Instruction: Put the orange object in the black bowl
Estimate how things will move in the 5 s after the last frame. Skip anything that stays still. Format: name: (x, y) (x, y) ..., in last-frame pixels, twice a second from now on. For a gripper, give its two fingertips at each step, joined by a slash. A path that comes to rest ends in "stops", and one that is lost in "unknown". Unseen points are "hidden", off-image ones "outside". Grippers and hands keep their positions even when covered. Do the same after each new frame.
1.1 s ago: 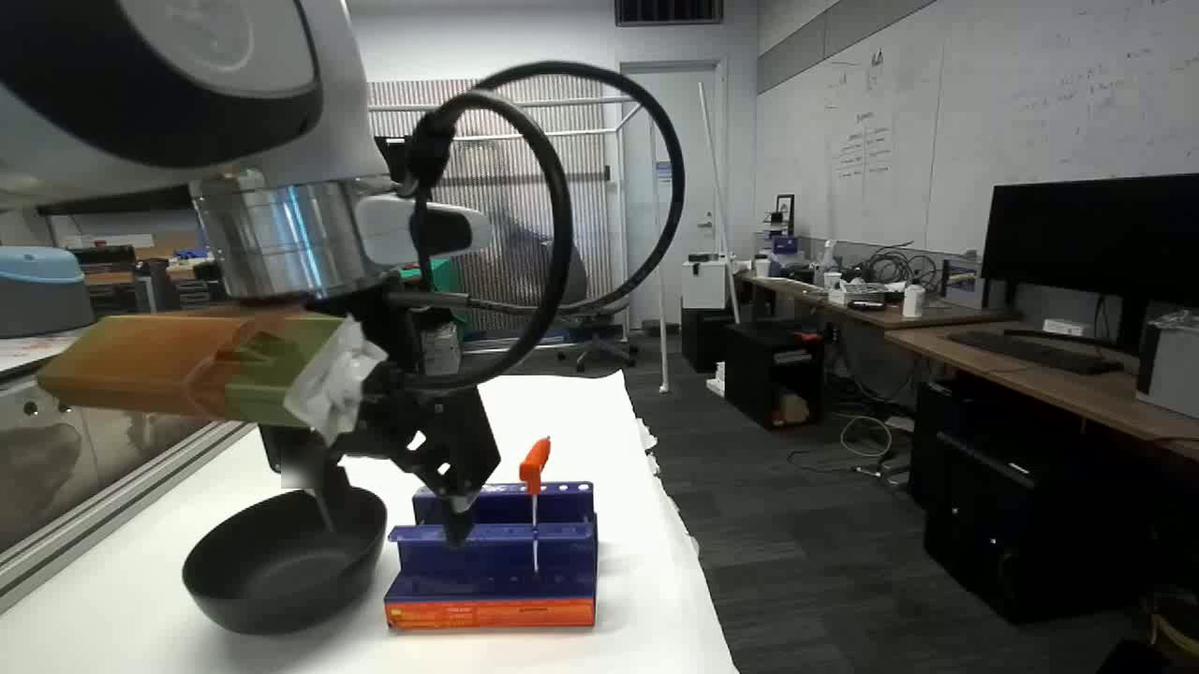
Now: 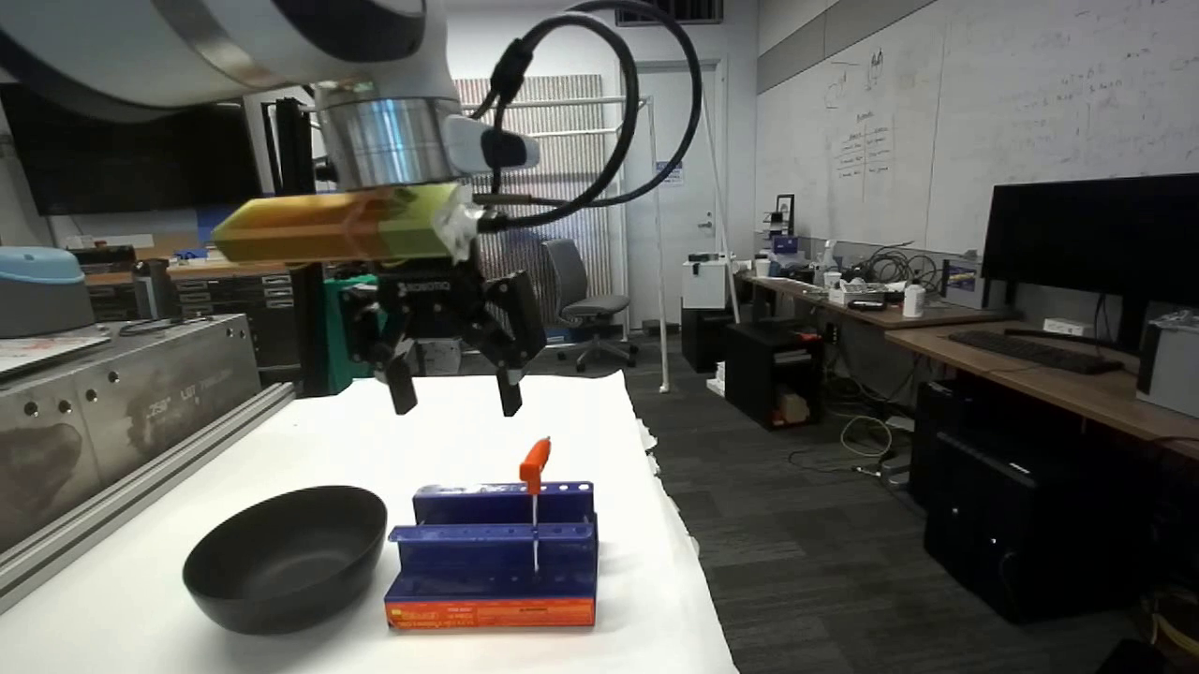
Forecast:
orange T-handle hex key: (536, 492) (536, 492) (536, 492) (537, 490) (538, 487) (486, 485) (427, 483) (370, 481) (348, 483) (364, 525) (367, 531)
blue tool rack with orange label: (493, 558) (493, 558) (493, 558) (495, 559) (498, 560) (487, 555) (475, 550) (463, 545) stops
gripper: (509, 414)/(410, 413) (563, 411)/(471, 408) (590, 454)/(502, 450) (585, 493)/(531, 489) (555, 485)/(534, 484) (479, 389)/(459, 388) (434, 369)/(418, 360) (392, 478)/(381, 463) (371, 481)/(363, 465) (375, 550)/(363, 526) (409, 538)/(364, 483)

